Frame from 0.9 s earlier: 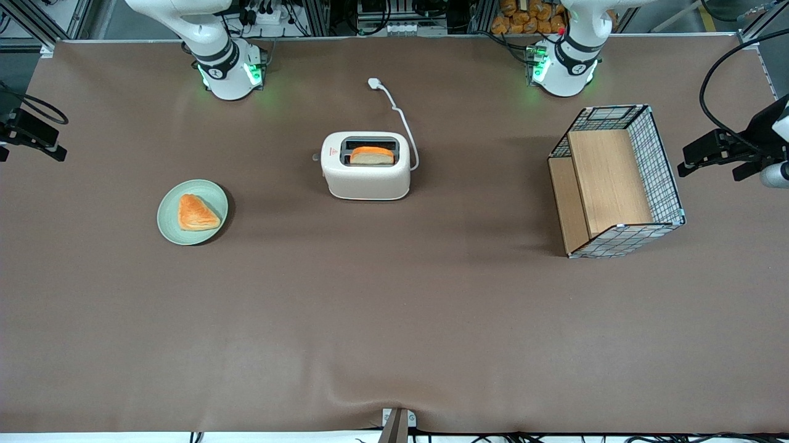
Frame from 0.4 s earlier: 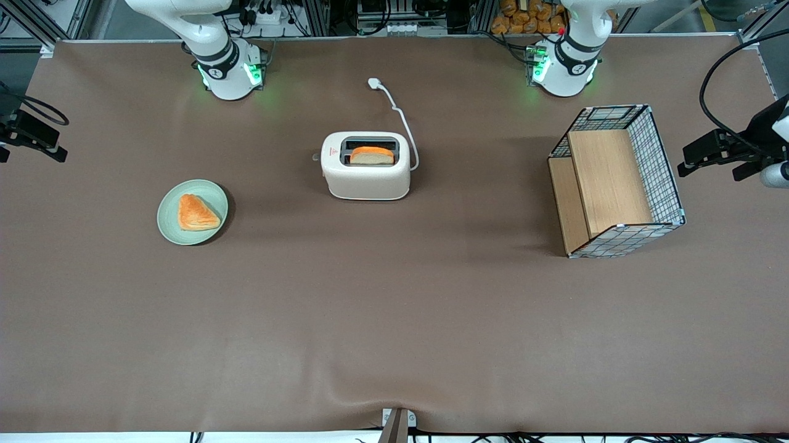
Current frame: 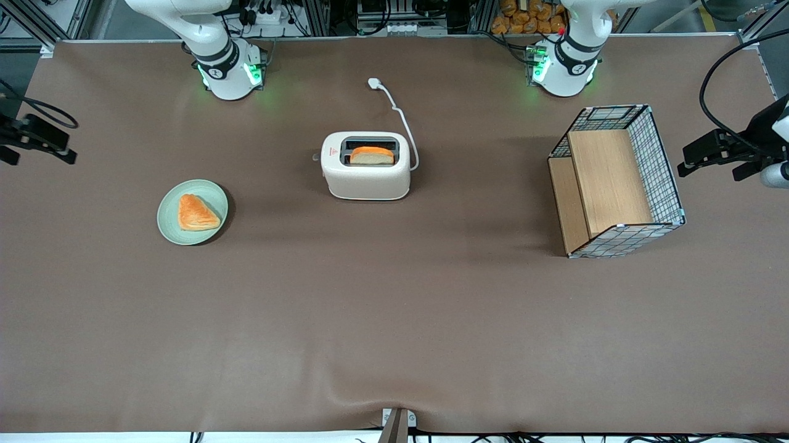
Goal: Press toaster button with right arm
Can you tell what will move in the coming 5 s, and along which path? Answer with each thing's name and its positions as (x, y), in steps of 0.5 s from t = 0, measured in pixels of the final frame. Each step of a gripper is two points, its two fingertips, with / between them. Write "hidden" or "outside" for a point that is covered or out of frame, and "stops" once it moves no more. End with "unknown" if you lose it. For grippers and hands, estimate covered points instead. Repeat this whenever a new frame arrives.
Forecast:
gripper: (23, 161)/(76, 160) (108, 169)/(153, 164) (191, 170)/(213, 169) (228, 170)/(229, 170) (268, 162)/(269, 162) (298, 151)/(299, 151) (310, 154)/(310, 154) (317, 154)/(317, 154) (319, 159)/(320, 159) (319, 165)/(319, 165) (318, 166)/(319, 166)

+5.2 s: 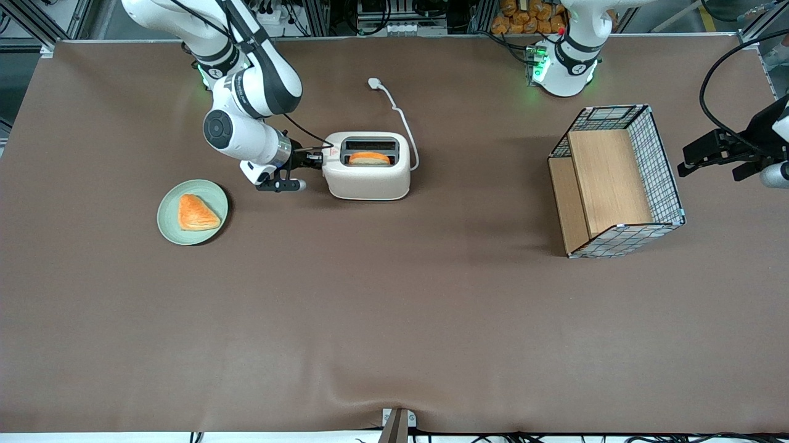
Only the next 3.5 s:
gripper: (318, 166)/(319, 166) (317, 168)/(318, 168) (272, 188)/(275, 188) (166, 209)/(201, 207) (92, 201)/(138, 195) (51, 158)/(101, 154) (40, 162)/(92, 161) (29, 160)/(82, 160)

